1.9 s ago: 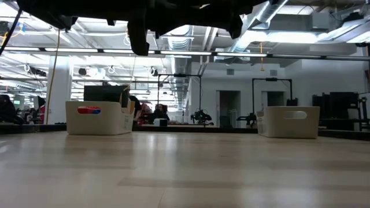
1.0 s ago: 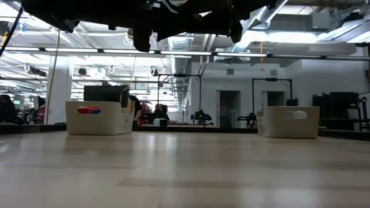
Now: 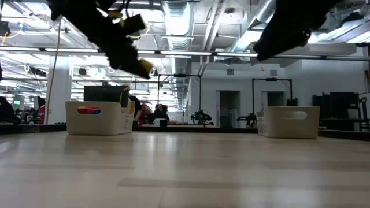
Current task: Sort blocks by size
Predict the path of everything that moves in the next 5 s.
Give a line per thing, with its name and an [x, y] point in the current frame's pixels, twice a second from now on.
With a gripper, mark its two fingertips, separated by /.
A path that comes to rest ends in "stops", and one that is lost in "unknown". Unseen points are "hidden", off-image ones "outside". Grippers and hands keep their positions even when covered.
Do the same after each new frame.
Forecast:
yellow block: [145, 67] [143, 68] [183, 71] [235, 81] [265, 87] hidden hidden hidden hidden hidden hidden
robot's left gripper: [151, 75]/[152, 76] [140, 77]/[141, 78] [188, 85]/[188, 83] [240, 85]/[242, 83] [268, 92]/[271, 90] [275, 102]/[278, 101] [276, 86]/[282, 84] [243, 80]/[243, 80] [201, 63]/[200, 60] [171, 72]/[169, 70] [174, 66]/[171, 61]
robot's right gripper: [253, 50]/[256, 59] [268, 50]/[269, 57] [271, 57]/[274, 54] [292, 64]/[299, 63] [319, 60]/[325, 64] [327, 65]/[332, 70] [343, 72]/[347, 76] outside outside outside [323, 91]/[325, 94]

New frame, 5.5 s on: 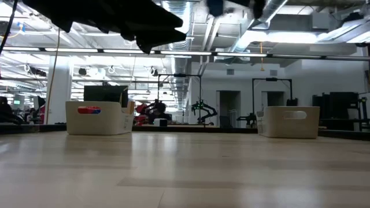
blue block: [215, 5] [192, 12] [168, 18] [145, 25] [133, 65] [123, 98] [123, 106] [123, 109] stops
robot's left gripper: [185, 36]/[183, 24] [186, 29]/[183, 16] [187, 7]/outside [170, 40]/[168, 35] [119, 96]/[121, 97] [114, 101]/[119, 103] [125, 75]/[130, 75] [125, 76]/[128, 77] [124, 77]/[127, 78] [124, 77]/[127, 78] [134, 55]/[136, 53]
robot's right gripper: outside outside outside [202, 7]/[205, 24] [350, 77]/[344, 82] outside outside outside outside outside [304, 91]/[311, 87]

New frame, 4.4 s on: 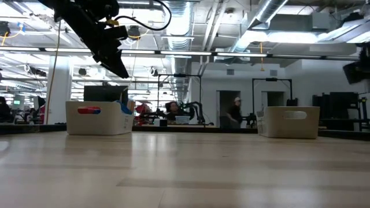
red block: hidden [312, 88] [287, 115] hidden hidden hidden hidden hidden hidden hidden hidden
robot's left gripper: [124, 78]/[127, 78] [134, 62]/[136, 61] [123, 50]/[123, 44] [98, 47]/[97, 41] [92, 52]/[84, 45] [63, 36]/[34, 25] [63, 34]/[36, 32] stops
robot's right gripper: outside [314, 92]/[320, 89] [284, 96]/[293, 95] [286, 58]/[293, 67] [290, 58]/[290, 70] [289, 53]/[287, 68] stops

